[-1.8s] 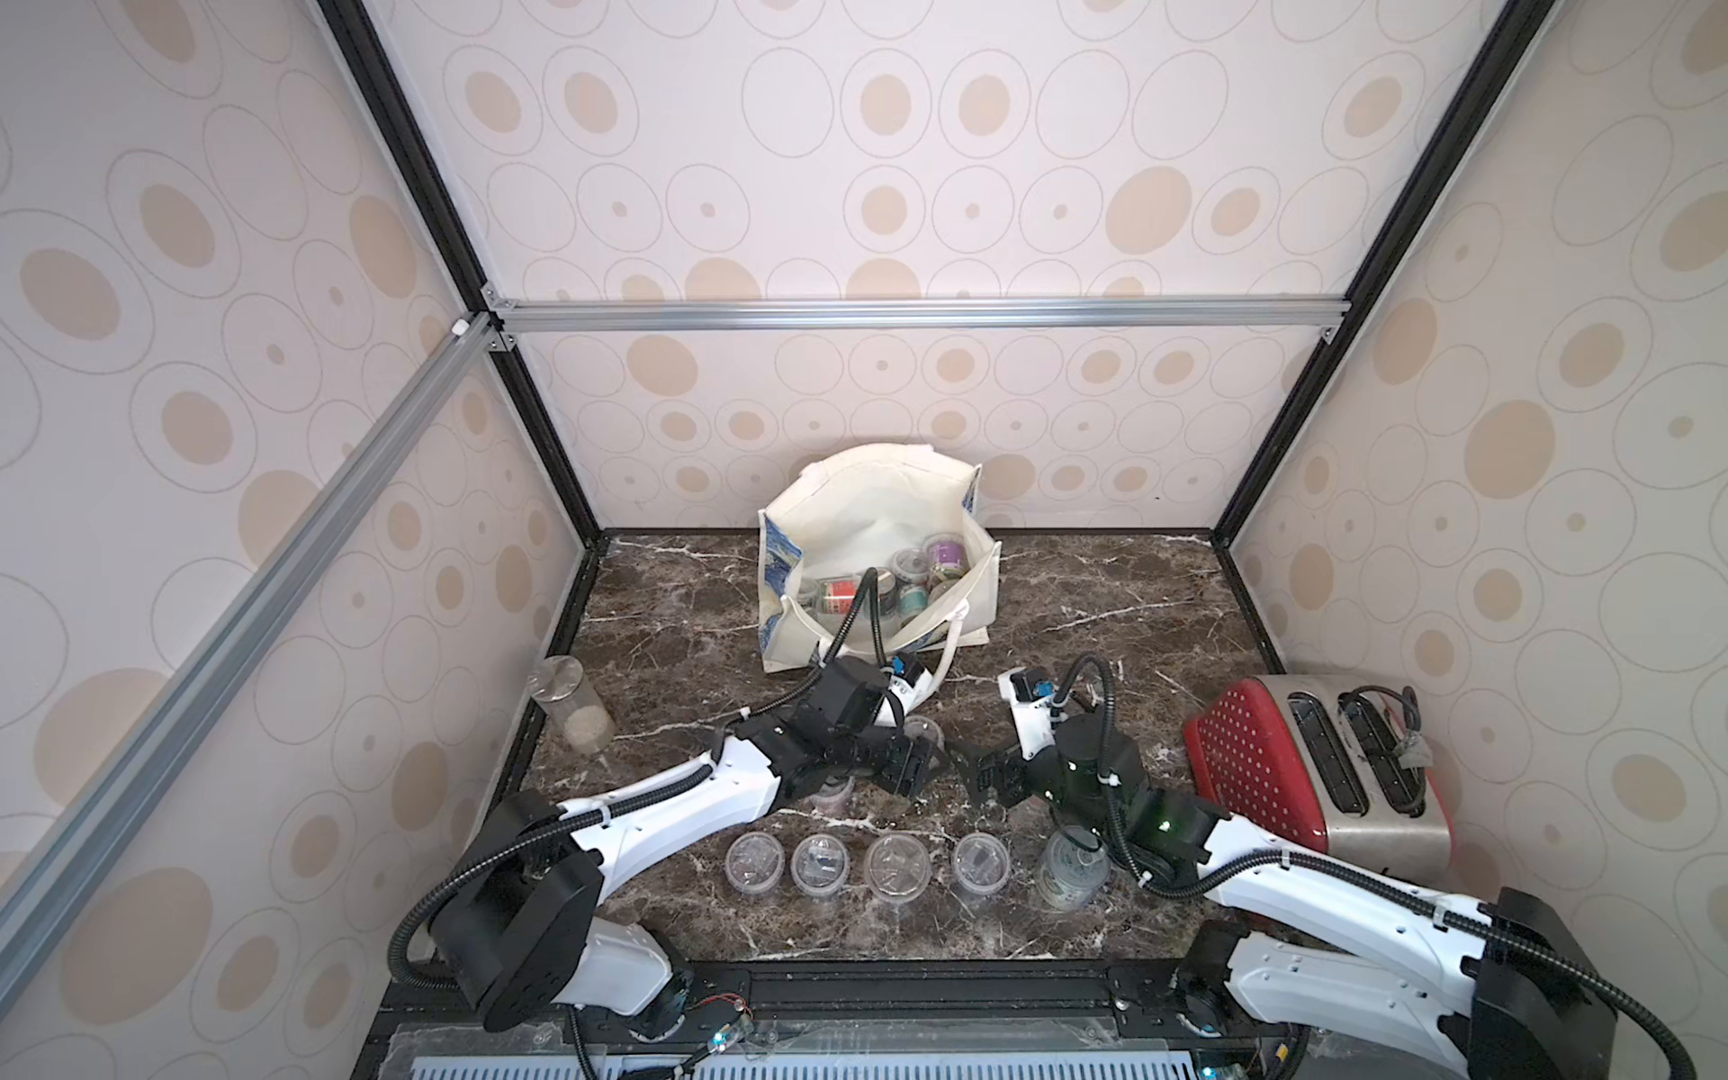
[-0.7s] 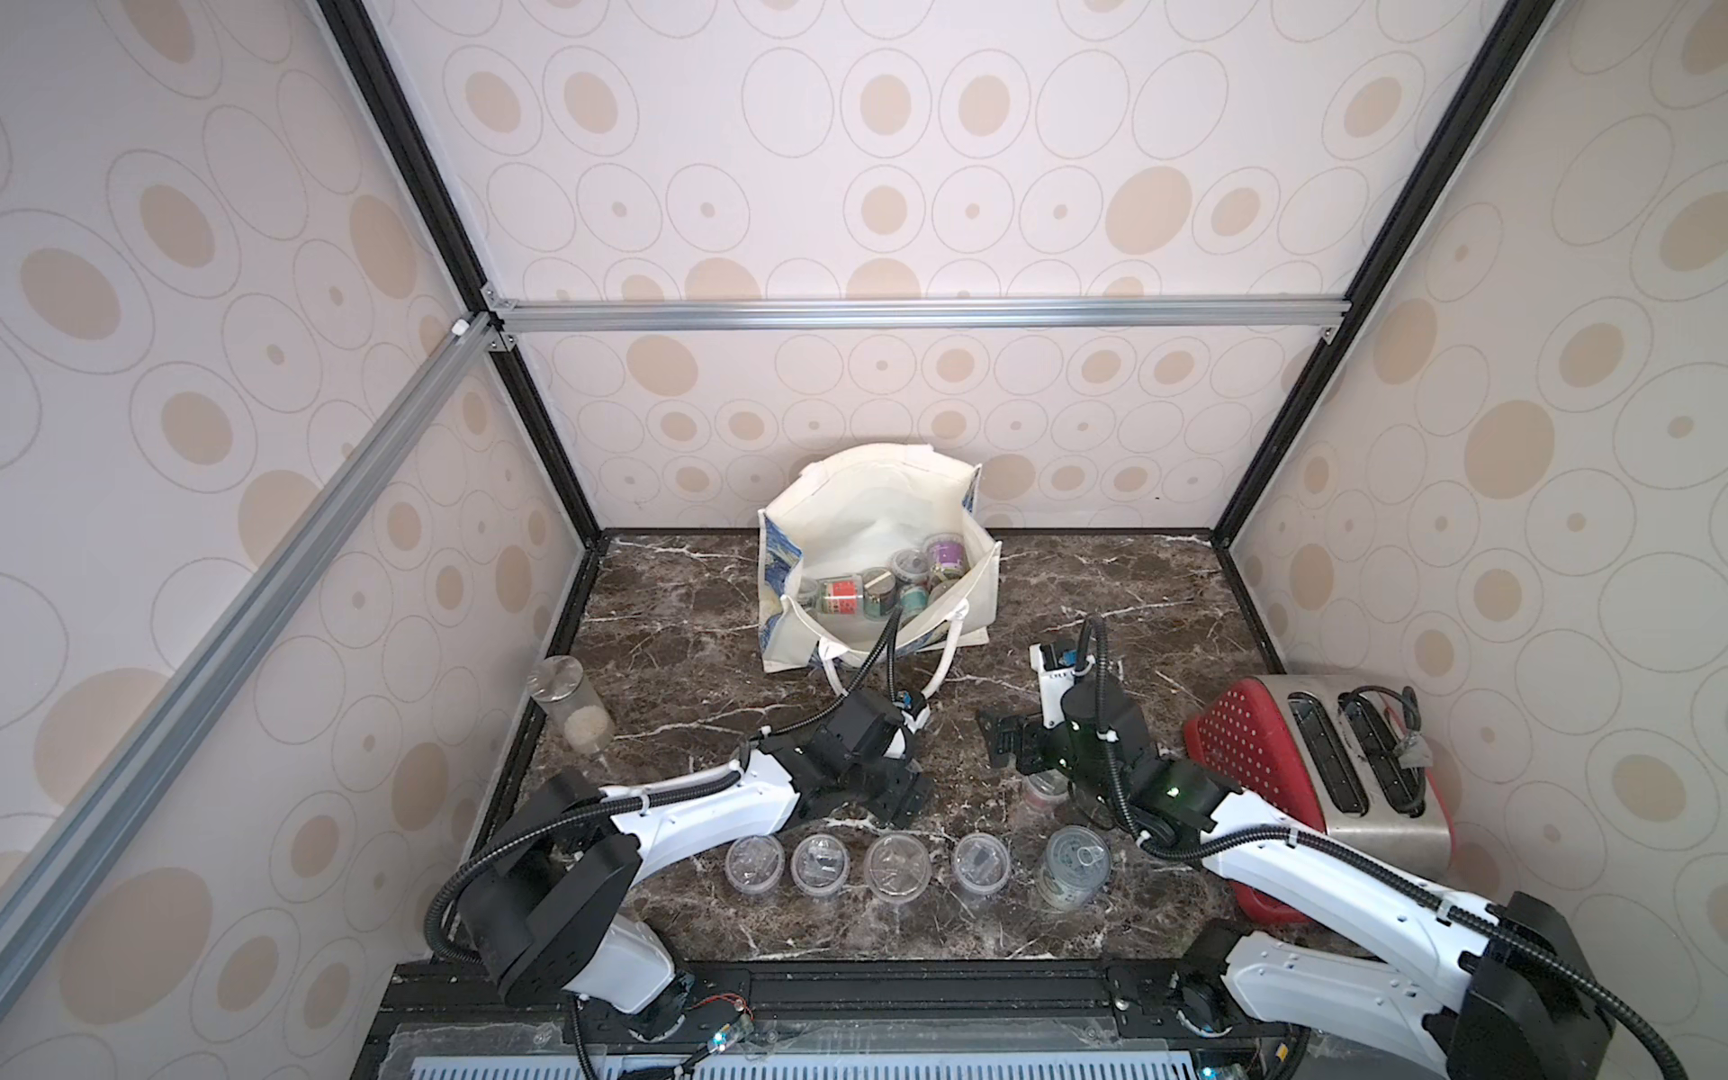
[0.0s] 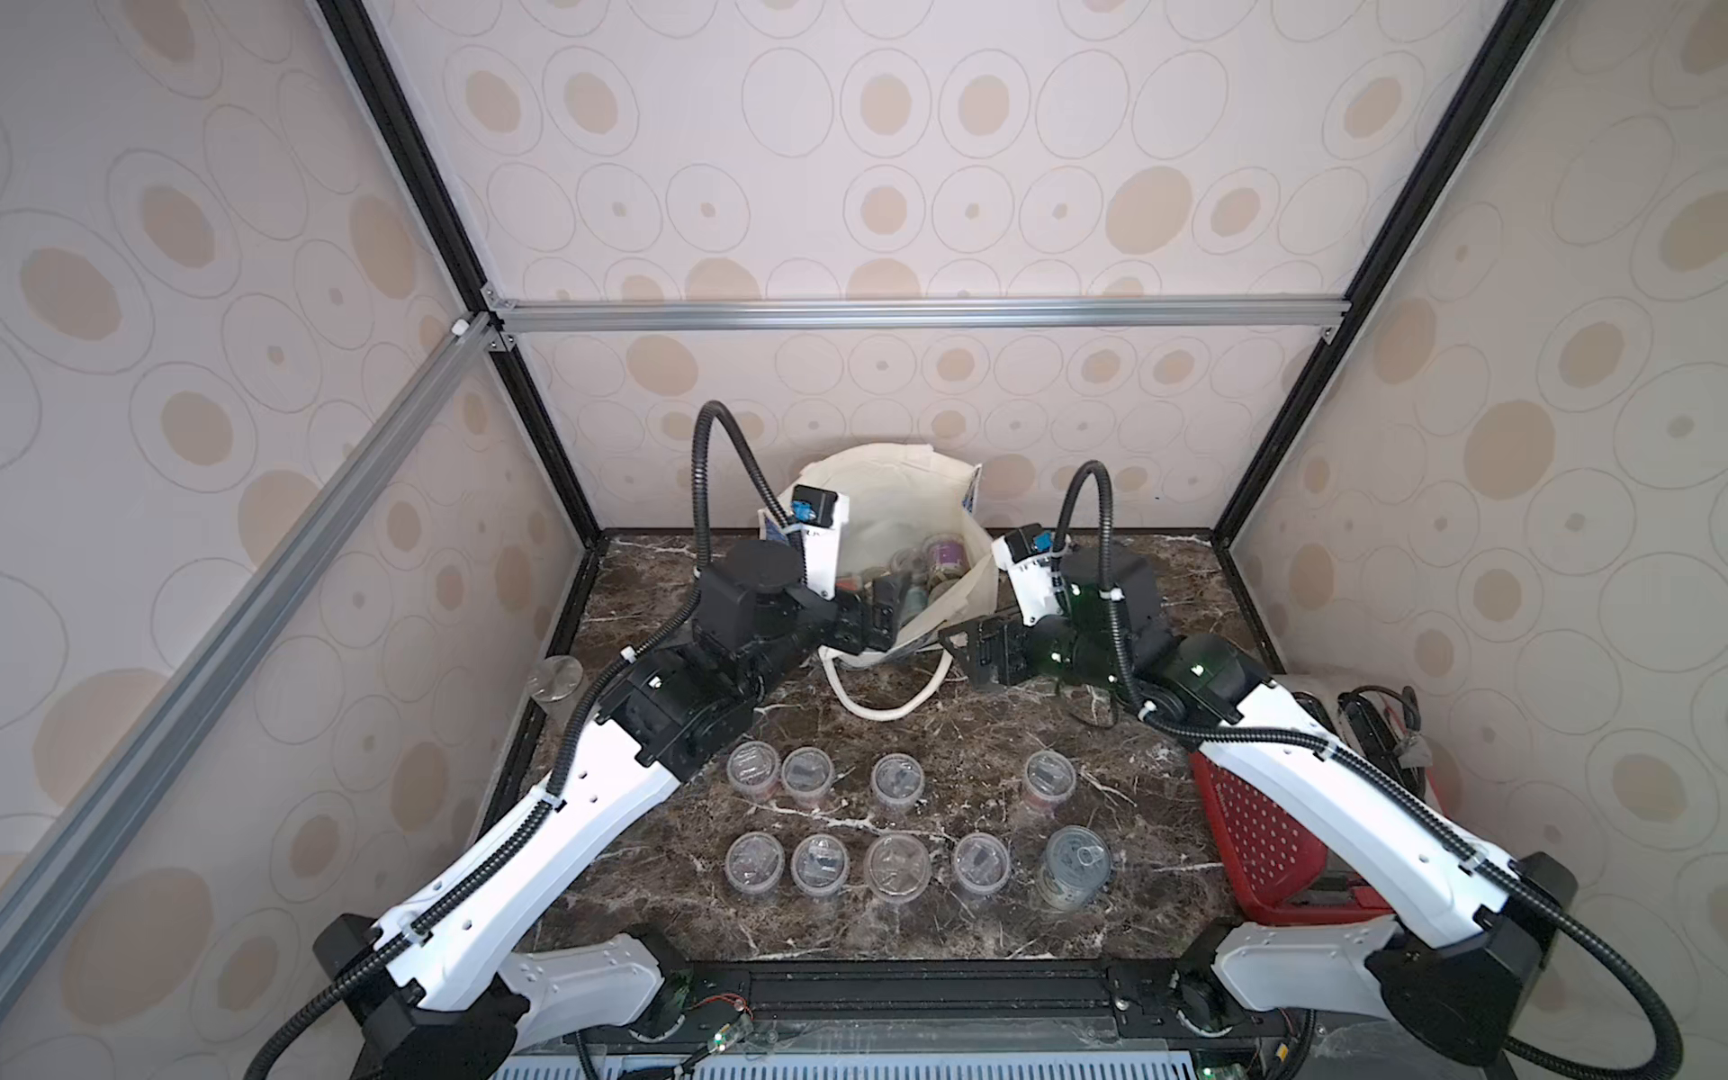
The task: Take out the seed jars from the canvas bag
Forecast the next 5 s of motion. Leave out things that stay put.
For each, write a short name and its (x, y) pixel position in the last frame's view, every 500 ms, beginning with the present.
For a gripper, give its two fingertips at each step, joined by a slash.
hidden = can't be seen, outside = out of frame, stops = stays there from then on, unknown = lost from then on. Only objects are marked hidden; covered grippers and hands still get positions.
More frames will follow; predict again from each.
cream canvas bag: (880, 559) (880, 559) (880, 596) (879, 605) stops
left gripper: (886, 651)/(896, 616) (834, 643)/(837, 605) (819, 700)/(823, 667) (810, 724)/(815, 691) (803, 727)/(806, 696) (796, 732)/(796, 702) stops
right gripper: (967, 678)/(953, 634) (880, 607)/(875, 570) (863, 640)/(857, 604) (838, 659)/(833, 625) (813, 666)/(811, 634) stops

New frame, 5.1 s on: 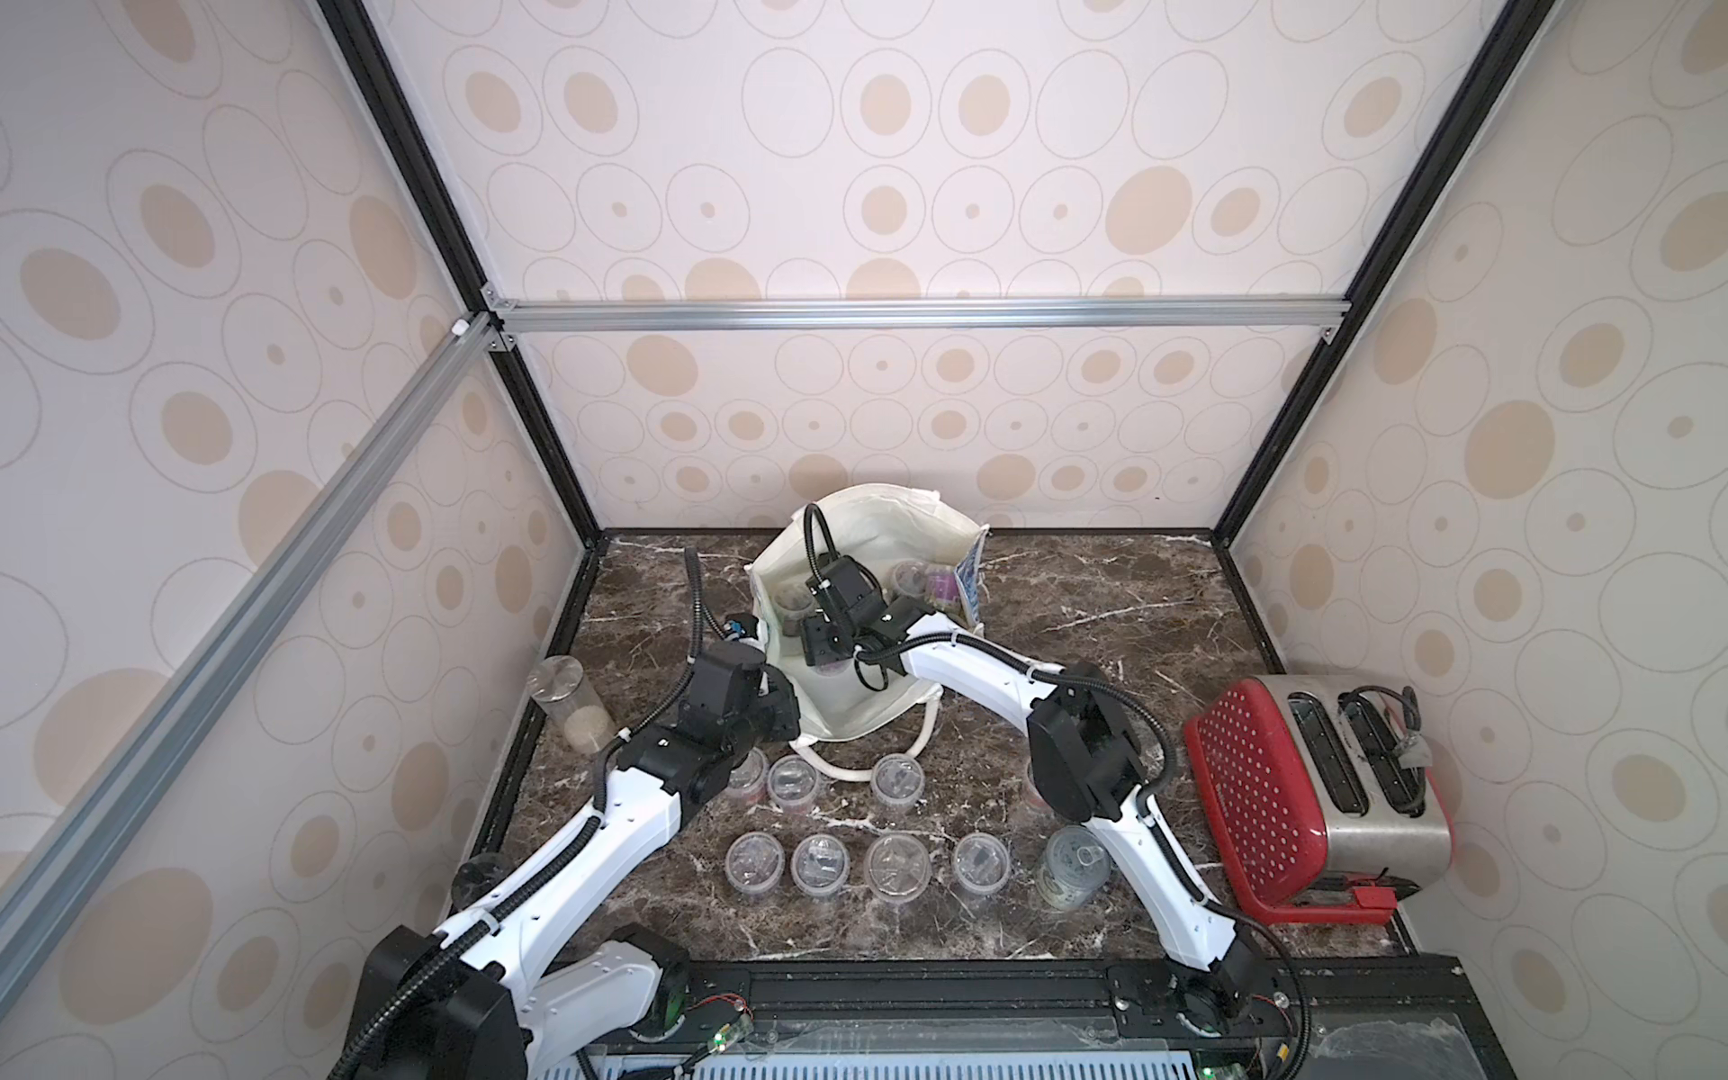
cream canvas bag: (867, 607) (867, 607) (867, 605) (867, 603) (865, 588) (864, 570) stops
clear seed jar with purple label: hidden (829, 653) (818, 648) (823, 639) (842, 625) (875, 609) (916, 586) (952, 632) (977, 729) (969, 759) (967, 764)
left gripper: (796, 732)/(794, 702) (796, 732)/(794, 702) (796, 732)/(794, 702) (798, 727)/(798, 696) (806, 703)/(808, 670) (820, 669)/(832, 626) (862, 664)/(858, 608) (919, 698)/(894, 626) (940, 769)/(942, 672) (956, 794)/(961, 718) (959, 791)/(964, 729)
right gripper: (805, 664)/(799, 626) (799, 659)/(791, 621) (805, 664)/(796, 629) (814, 656)/(806, 619) (834, 638)/(828, 599) (876, 616)/(867, 579) (930, 592)/(908, 562) (966, 635)/(941, 606) (988, 724)/(961, 702) (985, 753)/(967, 729) (980, 756)/(964, 729)

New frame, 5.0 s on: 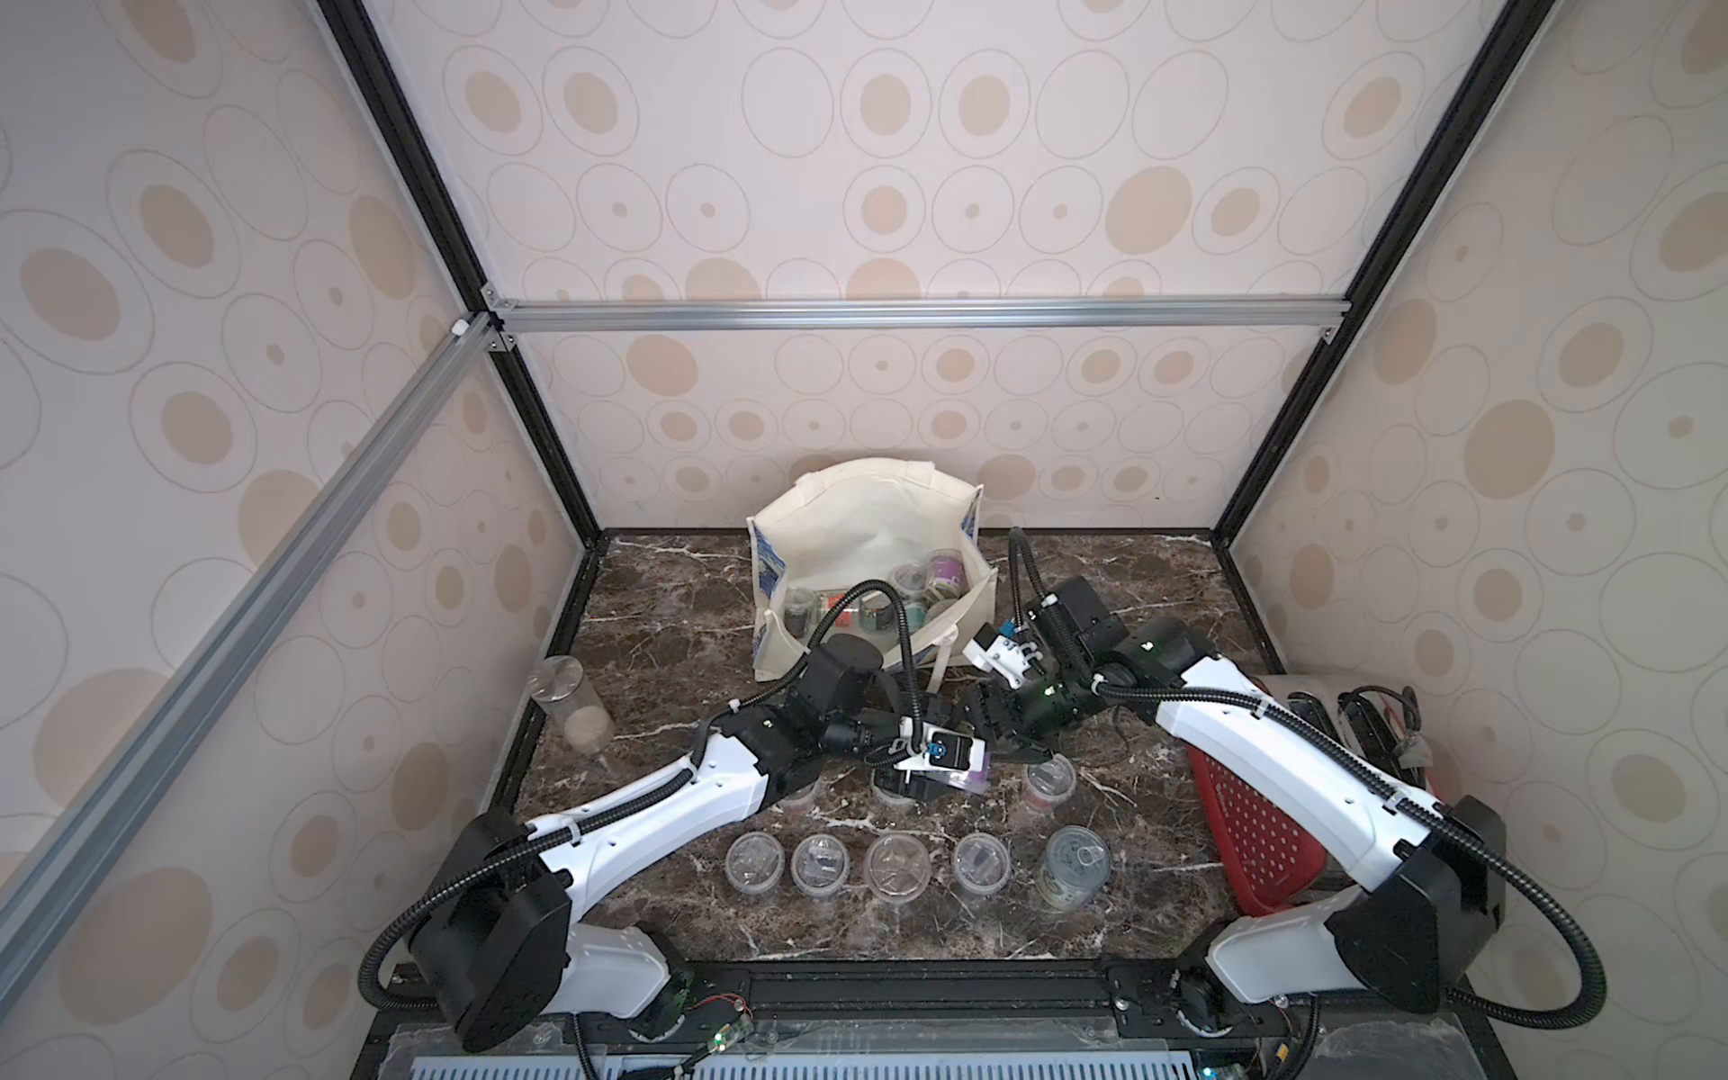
clear seed jar with purple label: (967, 764) (967, 752) (986, 728) (1006, 749) (998, 754) (977, 756) (967, 751) (956, 751) (983, 756) (989, 766) (986, 774)
left gripper: (959, 791)/(964, 729) (969, 775)/(974, 723) (991, 759)/(996, 716) (1000, 769)/(1013, 739) (990, 770)/(999, 735) (975, 775)/(985, 740) (956, 775)/(964, 734) (934, 775)/(942, 729) (907, 748)/(925, 700) (855, 708)/(866, 660) (819, 683)/(819, 637)
right gripper: (980, 756)/(964, 729) (989, 763)/(978, 725) (1026, 804)/(1013, 766) (1024, 809)/(999, 770) (1009, 804)/(984, 758) (980, 788)/(964, 742) (969, 778)/(959, 734) (956, 772)/(948, 729) (983, 786)/(982, 737) (988, 797)/(990, 746) (981, 800)/(988, 750)

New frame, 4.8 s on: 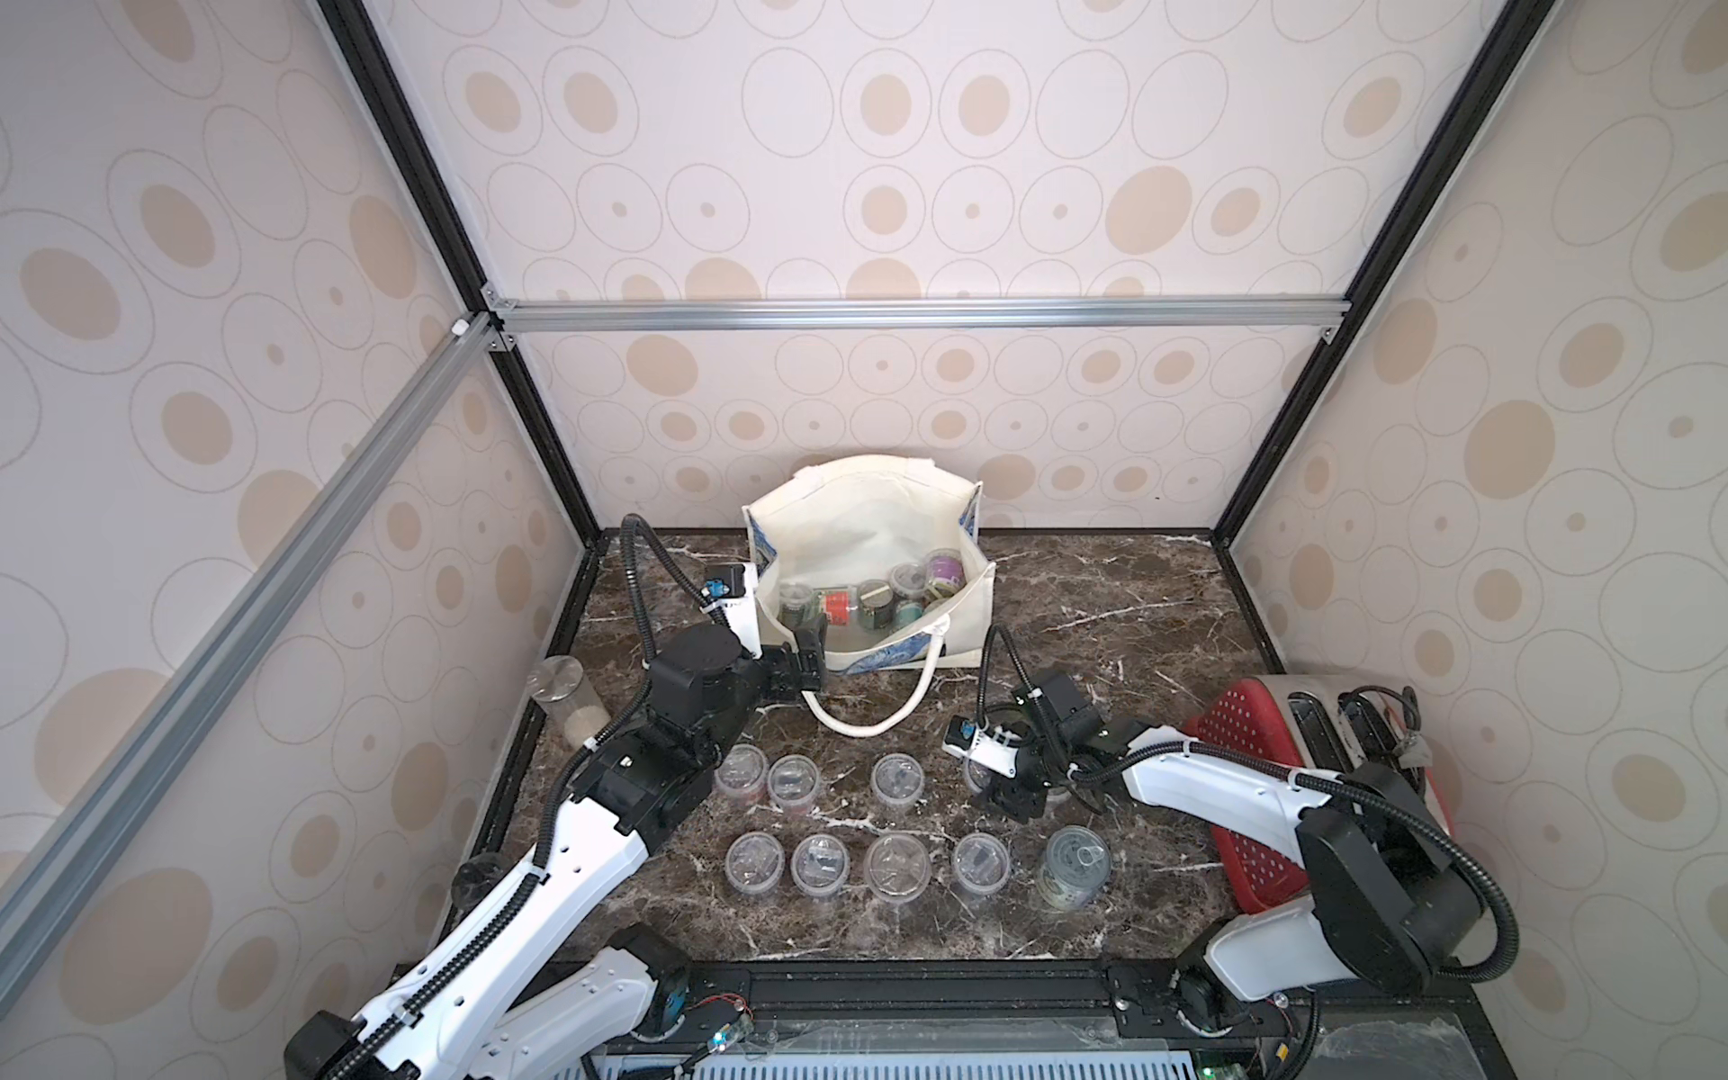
cream canvas bag: (869, 567) (869, 567) (869, 567) (868, 571) (867, 589) stops
left gripper: (821, 688)/(821, 643) (816, 675)/(816, 627) (811, 658)/(811, 607) (804, 661)/(805, 602) (801, 707)/(802, 651) (811, 738)/(813, 688) stops
right gripper: (980, 802)/(985, 751) (982, 797)/(992, 749) (990, 756)/(989, 711) (948, 679)/(924, 640) (881, 661)/(865, 621) (882, 678)/(866, 634) (830, 670)/(819, 629) (815, 661)/(806, 621) (812, 653)/(805, 614) (813, 648)/(813, 607) (818, 643)/(818, 605)

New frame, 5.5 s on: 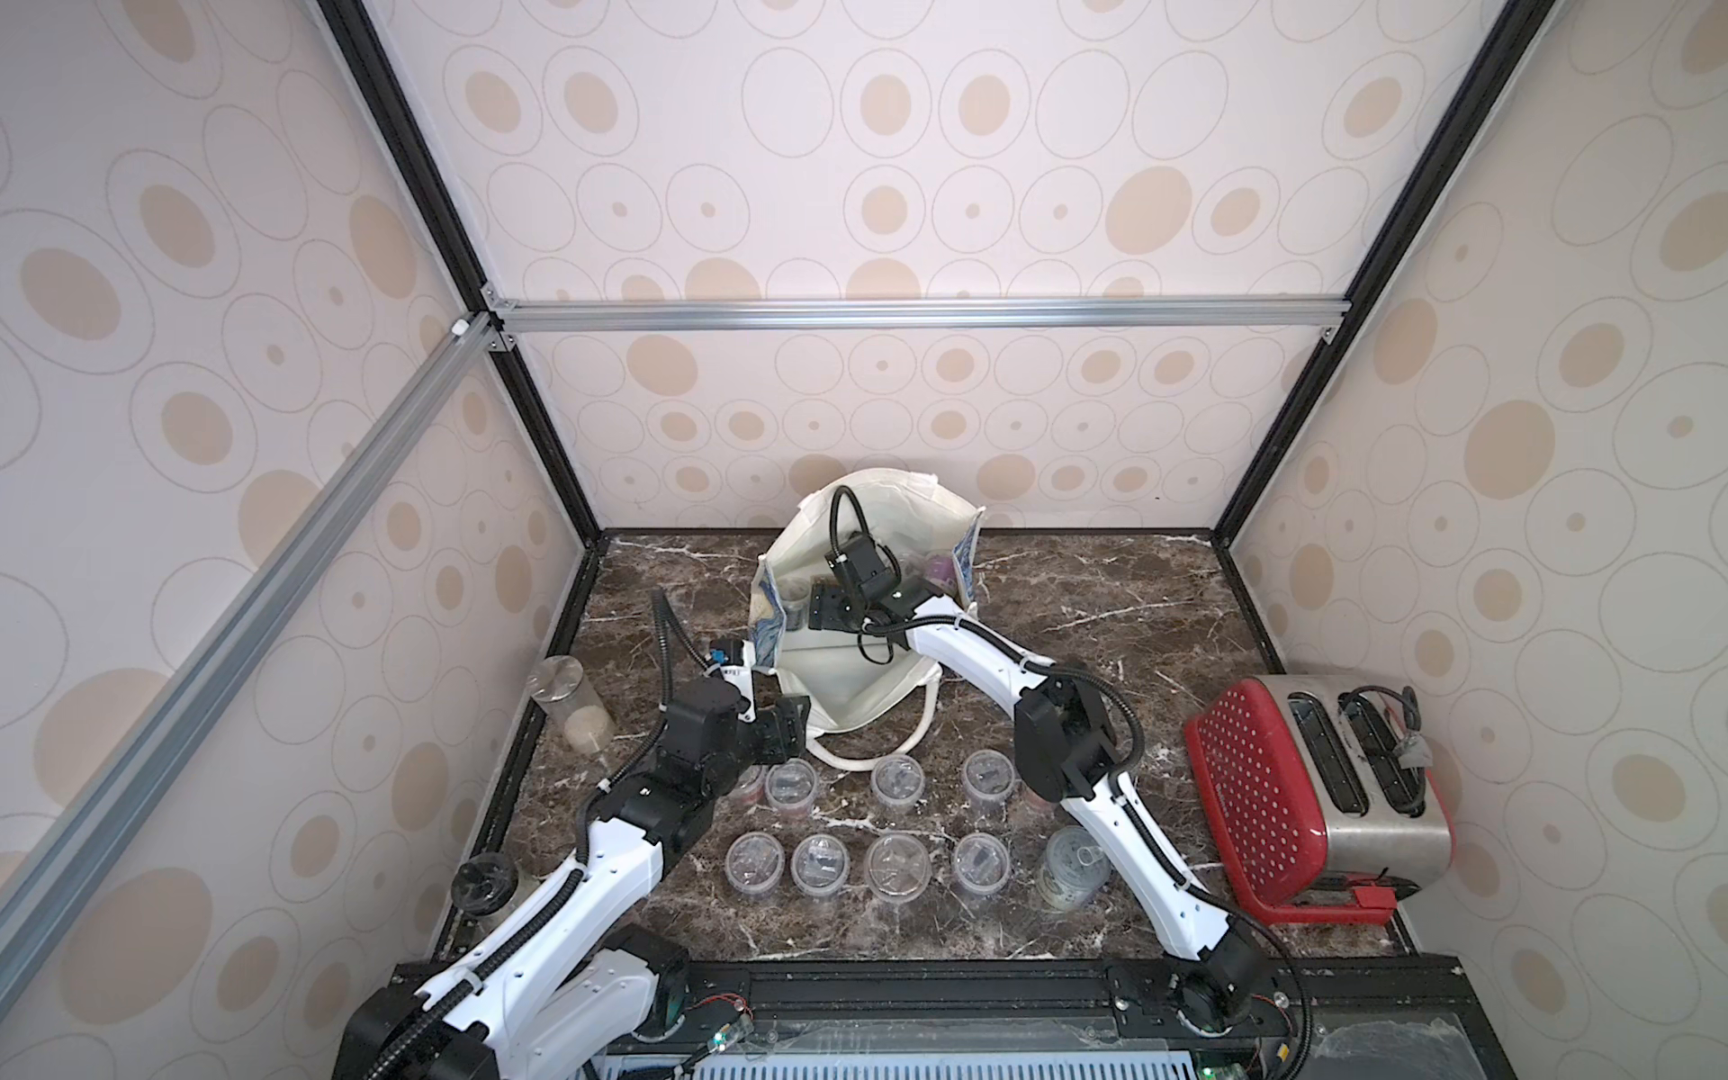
left gripper: (805, 748)/(807, 699) (796, 751)/(805, 699) (796, 753)/(802, 699) (802, 740)/(808, 684) (811, 713)/(814, 658) (819, 659)/(816, 612) (801, 698)/(799, 656) (800, 719)/(798, 680) (801, 739)/(806, 690) (800, 758)/(808, 702) (796, 766)/(804, 708)
right gripper: (813, 629)/(813, 591) (815, 621)/(818, 580) (832, 629)/(834, 594) (823, 625)/(825, 589) (818, 623)/(820, 586) (828, 626)/(825, 586) (824, 616)/(820, 575) (823, 619)/(816, 580) (822, 639)/(807, 602) (819, 667)/(798, 632) (804, 669)/(789, 634)

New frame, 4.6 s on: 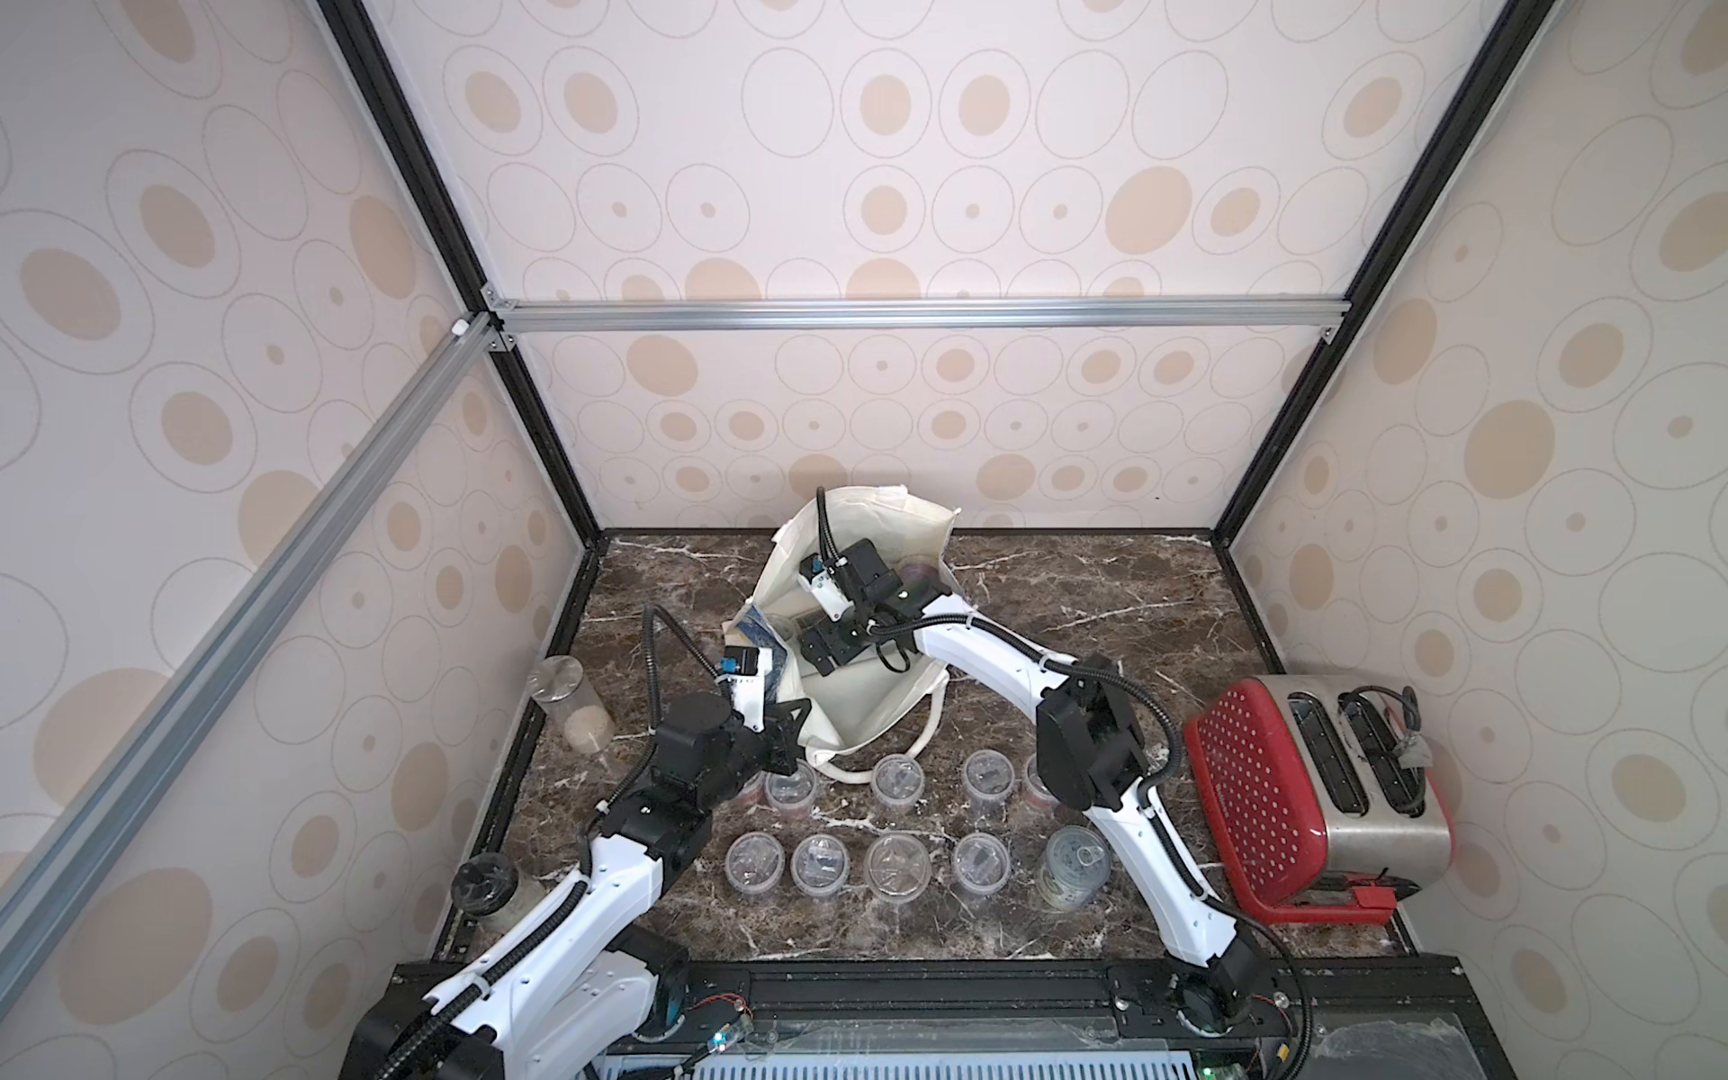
right gripper: (818, 675)/(796, 640) (801, 667)/(787, 632) (799, 662)/(787, 625) (807, 659)/(794, 618) (799, 663)/(784, 625) (791, 667)/(775, 632) (783, 683)/(764, 648) (799, 688)/(783, 656) (807, 659)/(799, 624) (818, 661)/(813, 621) (832, 640)/(821, 599)

